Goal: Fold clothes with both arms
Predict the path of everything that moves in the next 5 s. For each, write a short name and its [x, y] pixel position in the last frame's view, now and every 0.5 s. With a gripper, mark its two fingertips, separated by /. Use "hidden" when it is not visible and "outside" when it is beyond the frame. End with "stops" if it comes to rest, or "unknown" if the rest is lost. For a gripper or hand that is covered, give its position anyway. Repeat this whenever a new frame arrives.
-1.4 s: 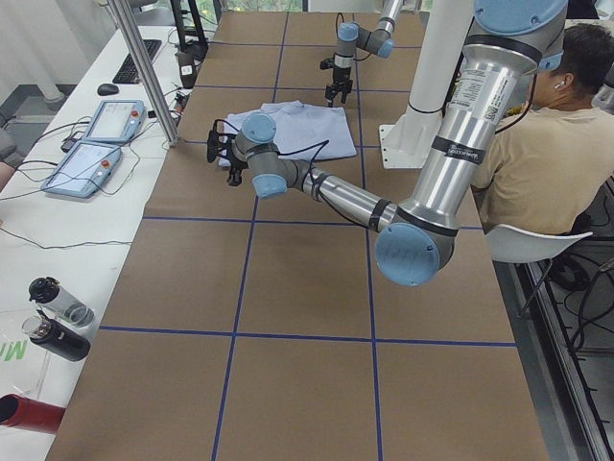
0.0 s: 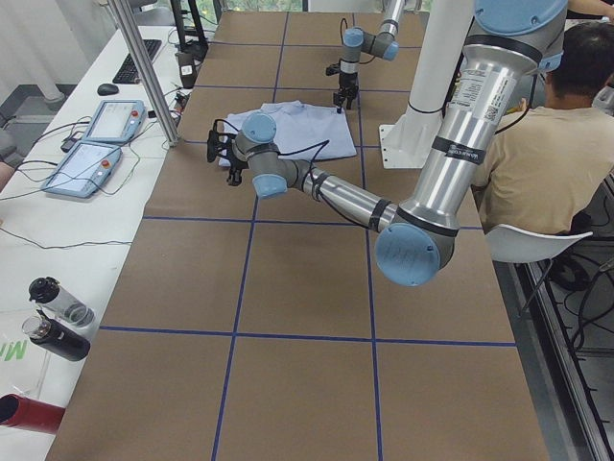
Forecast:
robot's left gripper: [230, 181]/[231, 161] [230, 181]/[231, 161] [230, 183]/[232, 163] [231, 184]/[233, 164] [231, 183]/[232, 163] [231, 183]/[232, 163] [230, 182]/[232, 163] [232, 183]/[233, 163] [232, 183]/[234, 163] [234, 180]/[236, 160] [260, 175]/[258, 155]

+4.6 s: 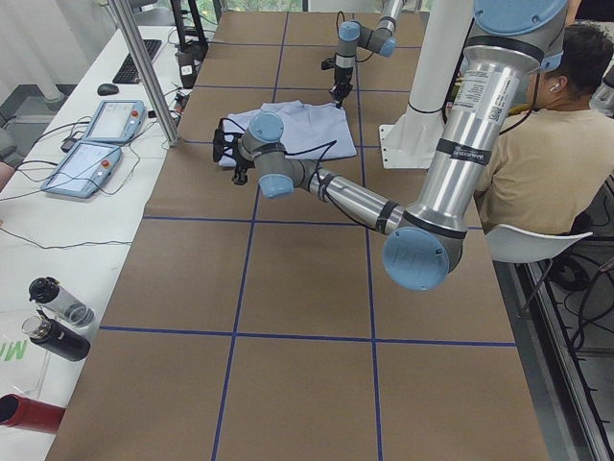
robot's left gripper: [235, 180]/[237, 159] [266, 172]/[263, 154] [311, 161]/[306, 144] [350, 156]/[344, 140] [363, 154]/[354, 135] [367, 154]/[359, 135] [366, 157]/[358, 140] [365, 158]/[358, 144] [365, 157]/[359, 147] [364, 157]/[360, 148] [362, 152]/[362, 152]
robot's right gripper: [339, 108]/[339, 108] [346, 106]/[346, 106] [353, 107]/[353, 107] stops

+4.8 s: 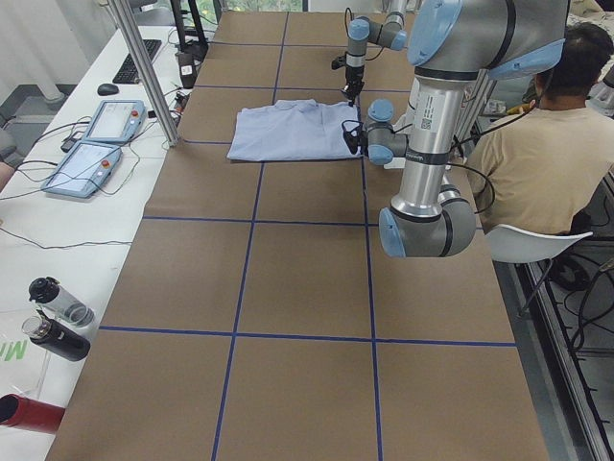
light blue shirt: [296, 132] [295, 131] [291, 131] [287, 131] [281, 131] [275, 130] [271, 130] stops
robot's left gripper: [363, 154]/[361, 151] [362, 148]/[362, 148] [364, 127]/[364, 127] [335, 124]/[335, 124] [305, 131]/[304, 131] [280, 132]/[280, 132] [261, 139]/[261, 138] [250, 146]/[249, 146] [245, 151]/[245, 150] [243, 152]/[242, 152] [237, 153]/[231, 136]
robot's right gripper: [351, 106]/[352, 106] [351, 104]/[351, 104] [352, 94]/[352, 93] [329, 89]/[329, 89] [299, 87]/[300, 87] [279, 92]/[280, 92] [262, 99]/[262, 99] [254, 104]/[254, 104] [251, 107]/[251, 106] [250, 107]/[250, 106] [235, 95]/[248, 89]

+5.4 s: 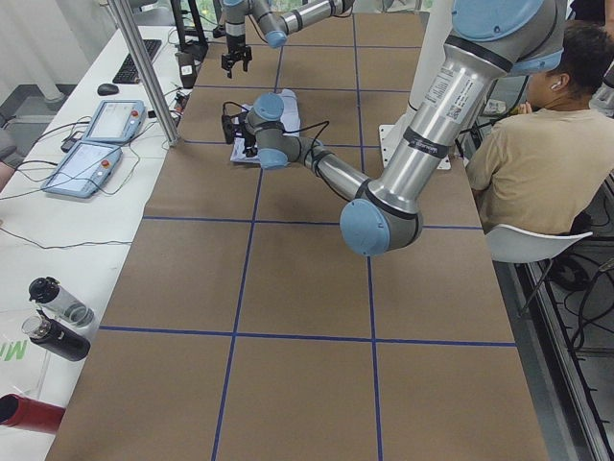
robot's left gripper: [245, 153]/[242, 134] [265, 184]/[270, 165] [265, 223]/[279, 202] [270, 253]/[288, 232] [270, 270]/[286, 246] [274, 278]/[288, 251] [273, 275]/[287, 248] [268, 269]/[282, 243] stops
robot's right gripper: [232, 78]/[246, 72] [247, 54]/[257, 47] [271, 41]/[275, 33] [285, 29]/[287, 21] [296, 22]/[297, 14] [299, 16]/[300, 8] [298, 17]/[300, 8] [298, 15]/[299, 7] stops

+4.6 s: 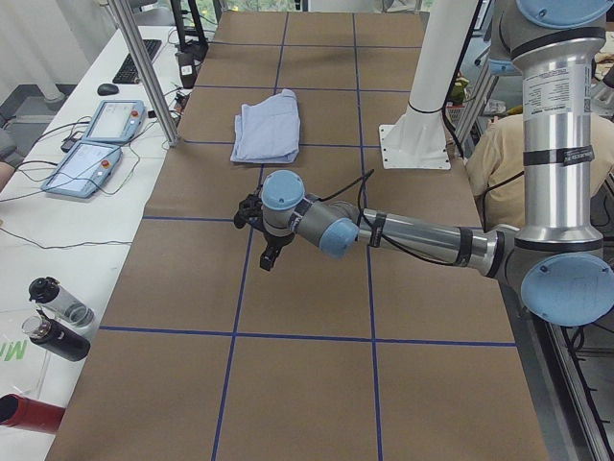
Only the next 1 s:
robot's left gripper: [270, 265]/[285, 238] [268, 266]/[283, 239] [259, 274]/[273, 245]

